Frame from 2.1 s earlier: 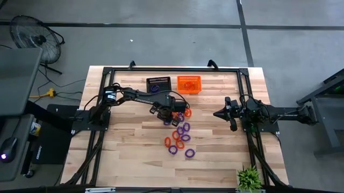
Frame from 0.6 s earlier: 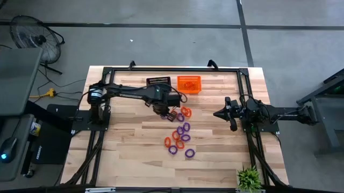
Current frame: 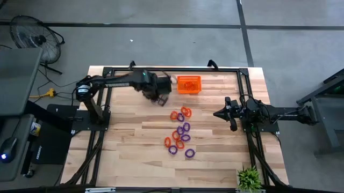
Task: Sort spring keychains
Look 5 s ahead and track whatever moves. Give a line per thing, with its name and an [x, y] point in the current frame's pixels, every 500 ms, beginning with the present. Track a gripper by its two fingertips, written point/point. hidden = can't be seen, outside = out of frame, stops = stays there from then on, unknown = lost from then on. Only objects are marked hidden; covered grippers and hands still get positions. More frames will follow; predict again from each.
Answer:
purple spring keychain: [154, 100] [153, 85] [157, 86] [159, 88] [160, 90] hidden hidden [160, 90] stops
robot's left gripper: [153, 97]/[154, 97] [152, 79]/[153, 80] [157, 80]/[158, 80] [158, 82]/[158, 83] [154, 83]/[158, 85] [159, 94]/[160, 94] [162, 116]/[162, 116] [164, 134]/[164, 134] [165, 140]/[166, 141] [163, 138]/[168, 140] [163, 138]/[167, 139]

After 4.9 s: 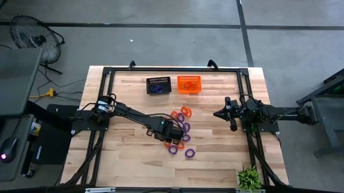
orange spring keychain: [168, 142] [168, 142] [169, 139] [171, 133] [173, 127] [176, 116] [180, 101] [183, 85] [184, 83] [186, 86] hidden
robot's left gripper: [163, 138]/[167, 139] [163, 139]/[167, 141] [162, 141]/[166, 143] [164, 142]/[165, 143] [171, 134]/[172, 134] [185, 111]/[186, 112] [186, 88]/[187, 89] [184, 78]/[185, 78] [186, 76]/[187, 77] [187, 78]/[189, 80] [192, 84]/[193, 86]

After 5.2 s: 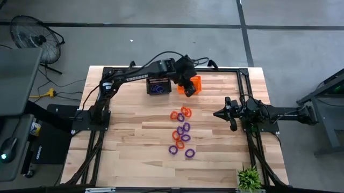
robot's left gripper: [194, 86]/[195, 89] [188, 95]/[189, 98] [163, 96]/[164, 98] [146, 97]/[146, 99] [138, 99]/[138, 101] [137, 105]/[137, 107] stops
robot's right gripper: [213, 115]/[213, 114] [213, 115]/[213, 114] [213, 115]/[213, 114] [213, 115]/[213, 114] [213, 115]/[213, 115] [213, 115]/[213, 115] [213, 115]/[213, 115] [213, 115]/[213, 114] [213, 119]/[213, 118] [209, 116]/[209, 113] [198, 113]/[199, 109]

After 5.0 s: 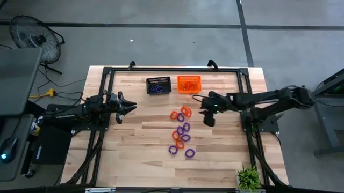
robot's right gripper: [198, 113]/[199, 109] [191, 113]/[194, 111] [191, 110]/[194, 110] [188, 110]/[193, 109] [193, 113]/[198, 112] [190, 113]/[195, 111] [190, 113]/[194, 111] [193, 113]/[196, 111] [195, 112]/[196, 112] [194, 109]/[195, 109] [190, 98]/[190, 98]

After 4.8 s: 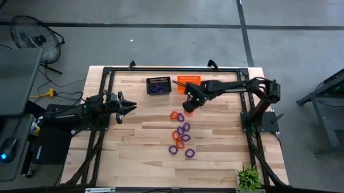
orange spring keychain: hidden [195, 90] [195, 82] [194, 83] [194, 84] [193, 85] hidden [193, 85] stops
robot's right gripper: [193, 106]/[193, 105] [188, 89]/[188, 88] [194, 77]/[194, 77] [195, 77]/[195, 77] [193, 79]/[195, 78] [187, 90]/[189, 88] [185, 108]/[185, 104] [187, 111]/[187, 106] [187, 116]/[187, 110] stops

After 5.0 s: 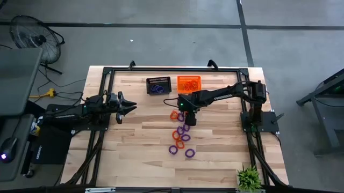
robot's right gripper: [188, 116]/[188, 112] [188, 115]/[188, 113] [188, 112]/[188, 111] [188, 101]/[188, 100] [185, 84]/[185, 83] [186, 78]/[187, 77] [186, 82]/[187, 82] [184, 84]/[187, 83] [177, 105]/[178, 102] [177, 117]/[176, 113] [175, 121]/[174, 115]

